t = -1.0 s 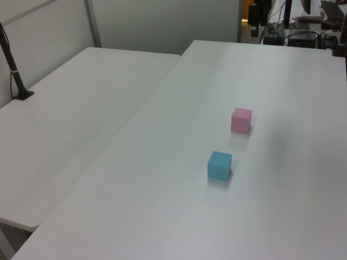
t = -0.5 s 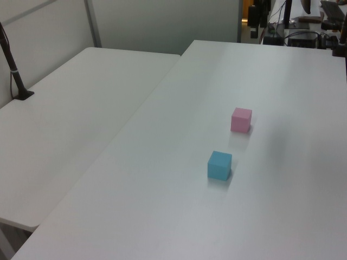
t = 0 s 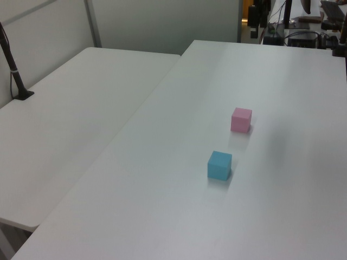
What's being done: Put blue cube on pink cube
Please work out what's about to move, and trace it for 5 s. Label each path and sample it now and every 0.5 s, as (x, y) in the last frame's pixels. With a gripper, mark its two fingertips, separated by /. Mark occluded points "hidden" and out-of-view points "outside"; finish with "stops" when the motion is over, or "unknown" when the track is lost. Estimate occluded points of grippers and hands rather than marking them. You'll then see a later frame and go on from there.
blue cube: (220, 165) (220, 165) (220, 165) (220, 165) (220, 165) (220, 165) (220, 165) (220, 165) (220, 164) (224, 142) (233, 109)
gripper: (263, 28)/(255, 38) (263, 28)/(255, 38) (262, 31)/(253, 41) (252, 51)/(244, 63) (239, 80)/(230, 95) (233, 106)/(224, 123) (228, 143)/(220, 161) (227, 152)/(218, 170) (223, 161)/(216, 175) (224, 146)/(218, 158) (239, 97)/(234, 107)

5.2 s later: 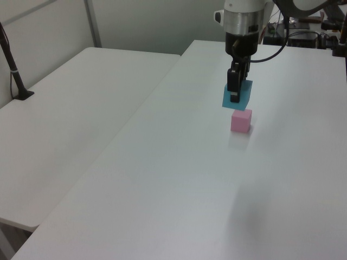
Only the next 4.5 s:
blue cube: (237, 95) (240, 73) (245, 62) (247, 79) (247, 95) (245, 102) (245, 105) stops
gripper: (240, 91)/(235, 101) (242, 69)/(237, 77) (248, 57)/(243, 65) (250, 80)/(246, 89) (250, 93)/(246, 101) (248, 99)/(243, 108) (248, 99)/(242, 111) (245, 91)/(238, 104) (255, 50)/(247, 62) (260, 35)/(252, 46)

